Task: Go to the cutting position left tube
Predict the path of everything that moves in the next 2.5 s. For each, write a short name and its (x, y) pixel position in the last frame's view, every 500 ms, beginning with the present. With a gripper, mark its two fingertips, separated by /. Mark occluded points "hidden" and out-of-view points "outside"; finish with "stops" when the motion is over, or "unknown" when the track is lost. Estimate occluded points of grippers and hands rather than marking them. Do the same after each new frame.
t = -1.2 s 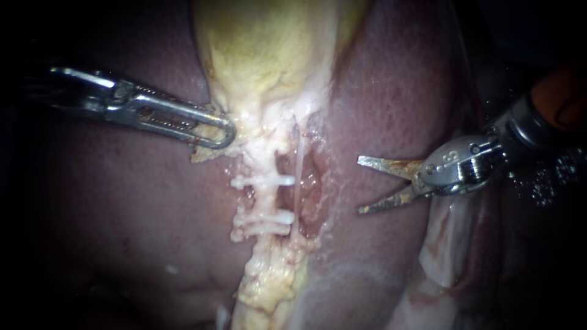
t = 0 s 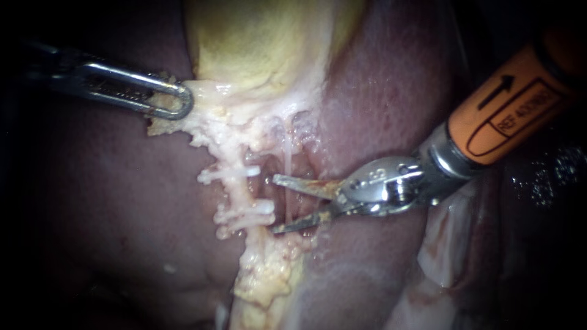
pale tube with white clips: (238, 190) (238, 190) (238, 190) (225, 191) (219, 194) (214, 198)
right gripper: (274, 178)/(272, 230) (255, 183)/(256, 230) (230, 186)/(234, 231) (184, 183)/(187, 229) (167, 184)/(167, 231) (158, 187)/(154, 234)

